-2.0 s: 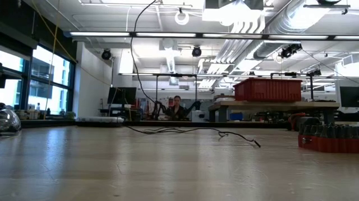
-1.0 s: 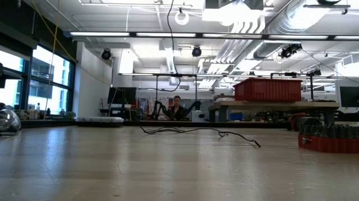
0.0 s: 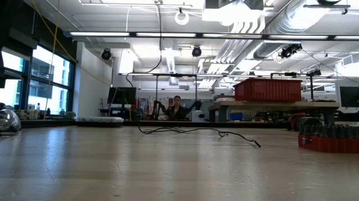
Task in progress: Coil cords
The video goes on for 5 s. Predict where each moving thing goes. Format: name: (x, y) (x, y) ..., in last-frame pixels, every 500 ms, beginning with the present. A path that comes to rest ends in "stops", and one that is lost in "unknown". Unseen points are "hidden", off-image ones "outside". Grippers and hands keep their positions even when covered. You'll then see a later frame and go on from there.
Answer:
black cord: (135, 92) (147, 95) (159, 99) (158, 96) (162, 94) (162, 92) (163, 92) (162, 91) (171, 93) (177, 95) (175, 93)

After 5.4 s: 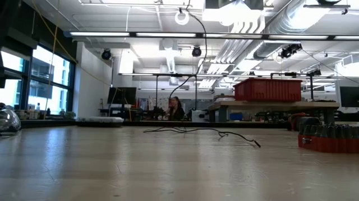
black cord: (173, 91) (170, 96) (166, 99) (169, 99) (173, 98) (172, 99) (168, 101) (168, 101) (172, 100) (184, 97) (193, 95)

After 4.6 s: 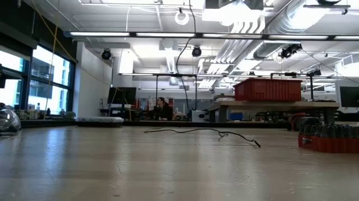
black cord: (186, 96) (195, 95) (196, 95) (197, 94) (191, 94) (183, 94) (176, 89) (160, 88) (134, 95) (169, 88) (163, 87)

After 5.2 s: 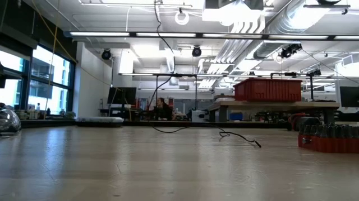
black cord: (160, 86) (160, 86) (159, 85) (167, 87) (175, 87) (172, 88) (166, 88) (159, 87) (161, 87) (160, 87) (158, 88)

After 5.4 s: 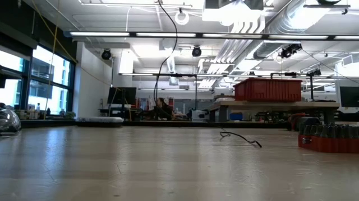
black cord: (155, 89) (165, 89) (168, 89) (161, 89) (157, 89) (157, 87) (158, 86) (158, 85) stops

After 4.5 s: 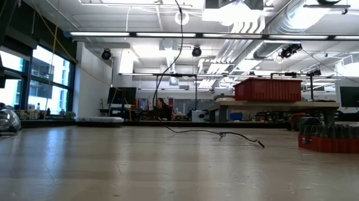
black cord: (158, 85) (160, 85) (156, 84) (156, 84) (164, 86) (176, 86) stops

